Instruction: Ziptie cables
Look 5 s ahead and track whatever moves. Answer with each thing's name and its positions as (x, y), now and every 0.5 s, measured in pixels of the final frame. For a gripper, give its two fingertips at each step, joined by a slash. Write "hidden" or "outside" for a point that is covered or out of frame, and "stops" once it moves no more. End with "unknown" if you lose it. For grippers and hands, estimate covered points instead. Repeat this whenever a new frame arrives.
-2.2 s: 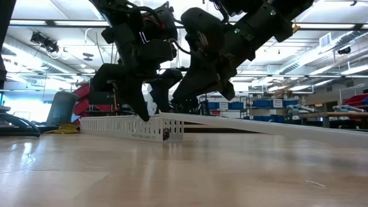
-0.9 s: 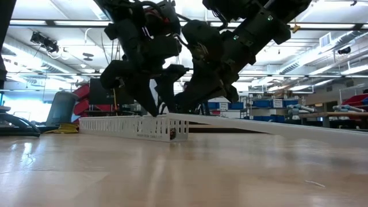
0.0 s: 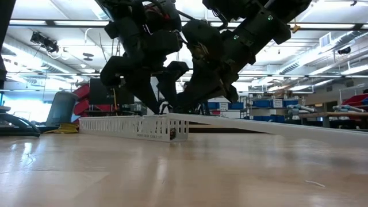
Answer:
robot's left gripper: (176, 108)/(160, 111) (176, 119)/(160, 123) (177, 108)/(162, 111) (163, 107)/(149, 105) (137, 62)/(123, 54) (125, 82)/(109, 75) (140, 87)/(126, 85) (149, 91)/(138, 91) (159, 86)/(145, 88) (163, 83)/(152, 83) (150, 118)/(135, 122)
robot's right gripper: (181, 105)/(181, 105) (180, 105)/(180, 105) (180, 105)/(180, 105) (202, 89)/(202, 89) (230, 88)/(230, 88) (255, 79)/(255, 79) (244, 90)/(244, 90) (230, 98)/(230, 98) (204, 89)/(204, 89) (203, 88)/(203, 88) (201, 91)/(201, 91)

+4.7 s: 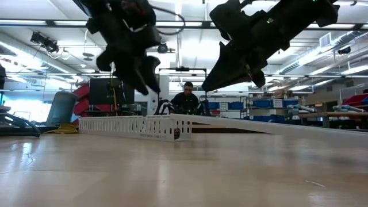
robot's left gripper: (159, 93)/(148, 94) (156, 111)/(140, 114) (162, 108)/(146, 110) (172, 113)/(156, 116) (175, 110)/(158, 112) (178, 113)/(161, 116) (177, 117)/(162, 120) (184, 114)/(168, 119) (181, 122)/(165, 127) (182, 122)/(167, 127) (183, 122)/(167, 126)
robot's right gripper: (203, 88)/(203, 88) (200, 92)/(200, 92) (197, 90)/(197, 90) (194, 88)/(194, 88) (194, 88)/(194, 88) (194, 88)/(194, 88) (194, 88)/(194, 88) (194, 88)/(194, 88) (196, 91)/(196, 91) (200, 107)/(200, 107) (195, 114)/(195, 114)

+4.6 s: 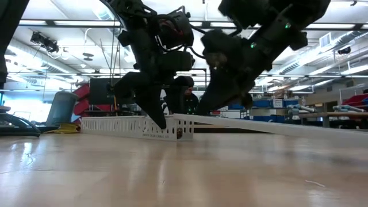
long white duct cover: (282, 129) (282, 129) (282, 129) (282, 129) (283, 129) (283, 129) (284, 129) (284, 130) (281, 142) (279, 149) (279, 149)
robot's right gripper: (199, 112)/(199, 112) (195, 114)/(195, 114) (193, 100)/(193, 100) (194, 71)/(200, 86) (201, 67)/(213, 100) (206, 77)/(226, 107) (231, 76)/(254, 94) (220, 109)/(243, 116) (219, 125)/(241, 128) (215, 118)/(236, 128) (225, 135)/(249, 142)

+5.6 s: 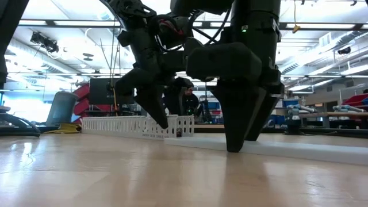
long white duct cover: (277, 149) (304, 142) (315, 140) stops
robot's left gripper: (181, 123)/(167, 126) (178, 124)/(164, 126) (186, 121)/(173, 123) (193, 106)/(180, 105) (190, 98)/(183, 87) (202, 86)/(194, 78) (199, 100)/(198, 92) (179, 93)/(179, 88) (177, 94)/(177, 88) (179, 92)/(180, 85) (178, 94)/(179, 85)
robot's right gripper: (243, 157)/(254, 150) (248, 130)/(252, 128) (244, 115)/(245, 114) (256, 101)/(257, 100) (317, 68)/(317, 68) (345, 99)/(345, 99) (352, 103)/(352, 103) (349, 104)/(349, 104) (345, 111)/(348, 110) (316, 117)/(334, 116) (319, 148)/(343, 138)

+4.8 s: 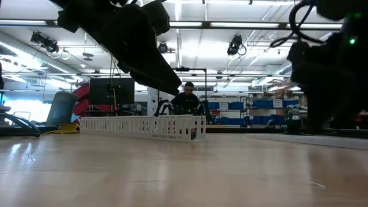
long white duct cover: (316, 140) (314, 140) (311, 140) (314, 140) (314, 140) (314, 140) (313, 140) (311, 139) (310, 138) (308, 136) (304, 133)
robot's left gripper: (178, 93)/(179, 85) (178, 93)/(179, 84) (176, 96)/(176, 86) (166, 89)/(162, 79) (166, 88)/(162, 78) (166, 89)/(162, 79) (165, 90)/(160, 81) (163, 91)/(159, 82) (163, 91)/(159, 82) (163, 92)/(157, 83) (171, 83)/(160, 69)
robot's right gripper: (311, 130)/(335, 125) (318, 148)/(339, 141) (323, 146)/(335, 141) (325, 131)/(329, 130) (311, 119)/(317, 118) (318, 128)/(333, 123) (343, 155)/(357, 150) (346, 155)/(355, 152) (342, 142)/(350, 140) (339, 139)/(347, 139) (325, 135)/(332, 136)

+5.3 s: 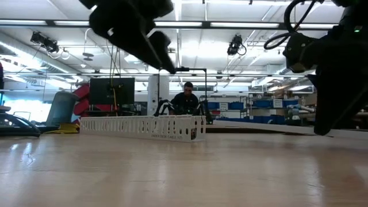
long white duct cover: (301, 131) (300, 127) (299, 126) (298, 125) (297, 124) (300, 138) (302, 147) (302, 147) (302, 147) (302, 147) (298, 148)
robot's left gripper: (174, 75)/(159, 68) (190, 101)/(169, 97) (204, 108)/(186, 109) (221, 97)/(212, 99) (226, 92)/(223, 91) (223, 92)/(225, 93) (215, 99)/(211, 102) (191, 109)/(173, 110) (185, 127)/(165, 130) (189, 129)/(171, 133) (187, 129)/(169, 133)
robot's right gripper: (320, 132)/(328, 133) (320, 128)/(329, 131) (316, 126)/(324, 129) (315, 125)/(323, 129) (313, 124)/(321, 128) (312, 124)/(319, 127) (305, 120)/(311, 123) (299, 117)/(305, 121) (287, 112)/(293, 118) (260, 114)/(270, 120) (246, 133)/(265, 149)

